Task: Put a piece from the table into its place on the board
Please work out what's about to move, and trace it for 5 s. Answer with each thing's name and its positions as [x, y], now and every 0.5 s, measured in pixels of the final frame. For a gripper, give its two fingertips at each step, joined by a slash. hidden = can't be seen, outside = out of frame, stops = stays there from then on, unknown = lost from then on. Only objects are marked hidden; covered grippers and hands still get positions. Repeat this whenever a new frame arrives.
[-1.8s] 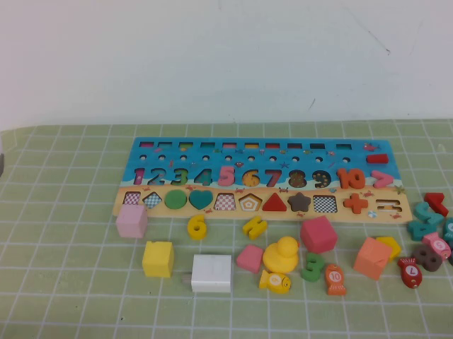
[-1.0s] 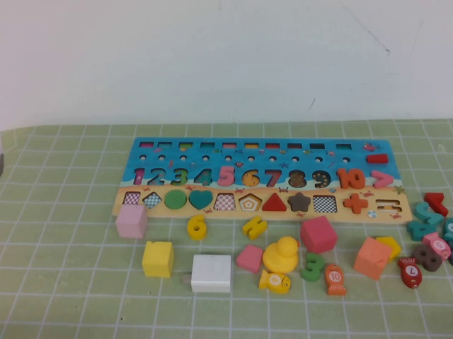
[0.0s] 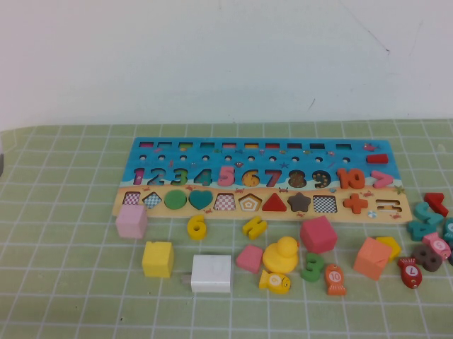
black robot gripper: outside outside outside outside outside [178, 222]/[209, 231] [177, 225]/[206, 233] [181, 226]/[206, 234] [183, 226]/[207, 233] [184, 230]/[207, 237] [185, 232]/[207, 240]

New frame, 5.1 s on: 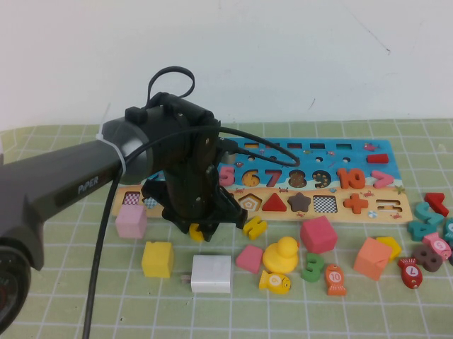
yellow number 6 piece: [197, 228] [238, 183] [250, 175] stops
black robot gripper: [185, 232]/[207, 240] [225, 187]/[246, 192] [237, 179]/[259, 184] [236, 178]/[257, 184] [236, 178]/[257, 184] [236, 179]/[257, 184] [236, 179]/[258, 184] [240, 148]/[262, 153] [243, 125]/[265, 130] outside outside

